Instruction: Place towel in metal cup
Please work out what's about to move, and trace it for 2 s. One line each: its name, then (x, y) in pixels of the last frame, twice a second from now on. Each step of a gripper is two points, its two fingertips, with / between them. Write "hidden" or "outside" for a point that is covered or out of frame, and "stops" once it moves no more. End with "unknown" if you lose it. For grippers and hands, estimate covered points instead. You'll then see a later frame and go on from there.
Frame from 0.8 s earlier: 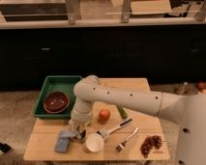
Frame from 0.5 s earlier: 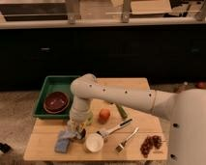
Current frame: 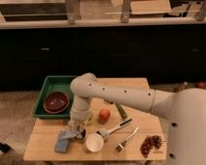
robot's right gripper: (82, 135)/(71, 135) (90, 133)/(65, 133) (90, 133)/(64, 134) (90, 132)/(64, 132) (91, 132)/(65, 132)

